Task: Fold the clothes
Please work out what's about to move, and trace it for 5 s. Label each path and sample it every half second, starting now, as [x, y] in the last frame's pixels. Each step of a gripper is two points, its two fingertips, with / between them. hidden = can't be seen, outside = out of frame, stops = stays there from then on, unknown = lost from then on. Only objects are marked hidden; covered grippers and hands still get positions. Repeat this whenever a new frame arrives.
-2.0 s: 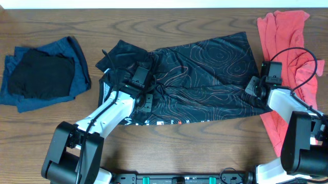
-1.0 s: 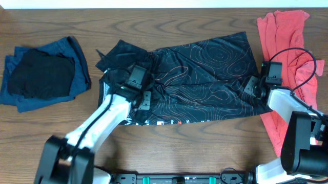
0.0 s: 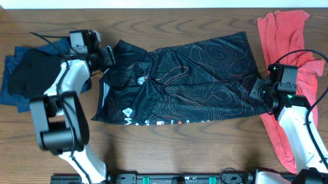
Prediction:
robot's left gripper: [103, 58]/[116, 54] [100, 64]/[112, 58] [99, 66]/[111, 60] [113, 63]/[125, 58] [123, 62]/[123, 62] [118, 50]/[119, 50] [119, 55]/[119, 55] [119, 57]/[119, 57] stops
robot's right gripper: [252, 85]/[263, 89] [252, 86]/[263, 90] [252, 87]/[263, 91] [252, 87]/[263, 91] [253, 83]/[263, 87] [251, 66]/[264, 69] [244, 41]/[259, 44] [231, 33]/[246, 35] [236, 32]/[250, 34] [236, 33]/[244, 34] [242, 36]/[242, 36]

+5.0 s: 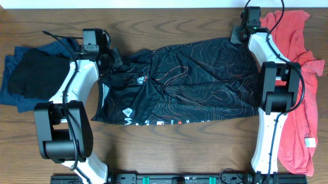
black patterned jersey: [183, 85] [183, 91] [182, 97] stops
robot's left gripper: [119, 59]/[120, 59] [115, 63]/[115, 63] [118, 85]/[119, 85] [114, 99]/[114, 99] [112, 107]/[113, 107] [112, 105]/[113, 105] [119, 90]/[119, 90] [121, 90]/[127, 89] [109, 85]/[124, 84] [123, 93]/[131, 92] [124, 96]/[132, 95]
robot's right gripper: [242, 36]/[242, 36] [253, 53]/[253, 53] [265, 75]/[265, 75] [267, 82]/[267, 82] [266, 87]/[268, 87] [263, 95]/[265, 95] [262, 89]/[265, 89] [261, 88]/[266, 88] [269, 89]/[275, 91] [274, 91]/[274, 91] [283, 101]/[283, 101]

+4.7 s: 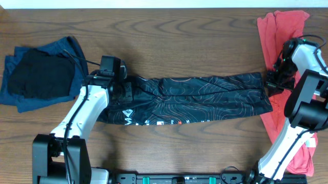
black patterned jersey: [183, 100] [183, 100] [183, 100] [183, 100] [183, 100] [184, 99] [188, 98] [186, 98] [173, 99] stops
red garment: [291, 88] [298, 90] stops
robot's left gripper: [124, 95]/[132, 94] [124, 97]/[132, 96] [125, 97]/[133, 96] [125, 97]/[133, 96] [125, 97]/[133, 96] [125, 97]/[133, 96] [127, 98]/[135, 97] [127, 107]/[135, 106] stops
robot's right gripper: [271, 96]/[271, 96] [297, 106]/[298, 106] [265, 89]/[277, 95] [258, 90]/[271, 95] [257, 95]/[265, 99] [256, 97]/[256, 97] [266, 92]/[266, 92] [262, 83]/[262, 83] [219, 85]/[219, 85] [201, 94]/[202, 93] [194, 98]/[197, 96]

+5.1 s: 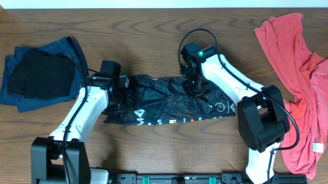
robot's right gripper: [193, 98]/[197, 96] [200, 94]/[206, 93] [208, 82]/[216, 81] [208, 88]/[213, 87] [206, 88]/[206, 88] [182, 80]/[184, 79] [191, 78]/[196, 77] [200, 80]/[204, 79] [182, 84]/[185, 83] [203, 88]/[208, 86] [206, 100]/[211, 99]

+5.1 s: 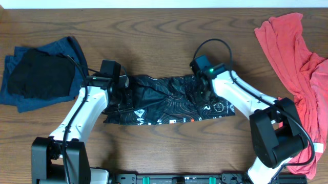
black patterned jersey: [171, 99] [171, 99] [171, 99] [171, 99] [171, 99] [167, 100] [159, 101] [151, 102] [157, 101] [168, 100] [172, 100]
robot's left gripper: [127, 107]/[135, 105] [127, 107]/[135, 105] [118, 107]/[133, 106] [111, 95]/[130, 93] [111, 95]/[129, 94] [124, 94]/[127, 94] [119, 101]/[120, 101] [101, 91]/[102, 91] [121, 82]/[122, 82] [152, 79]/[152, 79] [172, 85]/[173, 85]
robot's right gripper: [202, 103]/[207, 102] [185, 111]/[189, 109] [185, 106]/[192, 102] [189, 98]/[197, 94] [189, 97]/[197, 94] [189, 97]/[197, 94] [199, 92]/[208, 90] [219, 88]/[227, 88] [209, 101]/[217, 100] [204, 100]/[211, 99] [204, 100]/[211, 99]

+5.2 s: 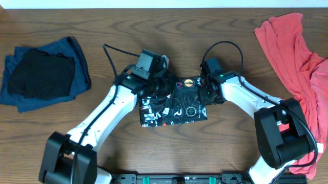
robot's left gripper: [175, 86]/[175, 86] [186, 84]/[186, 84] [186, 85]/[190, 85] [149, 76]/[154, 74] [149, 86]/[154, 85] [149, 87]/[154, 86] [149, 87]/[154, 86] [150, 90]/[155, 89] [151, 93]/[156, 91] stops
robot's right gripper: [204, 100]/[211, 99] [204, 100]/[211, 99] [204, 101]/[213, 100] [197, 81]/[205, 79] [175, 89]/[183, 85] [176, 85]/[184, 81] [182, 87]/[182, 87] [199, 97]/[201, 96] [200, 92]/[205, 91] [182, 96]/[187, 95] [192, 105]/[192, 105]

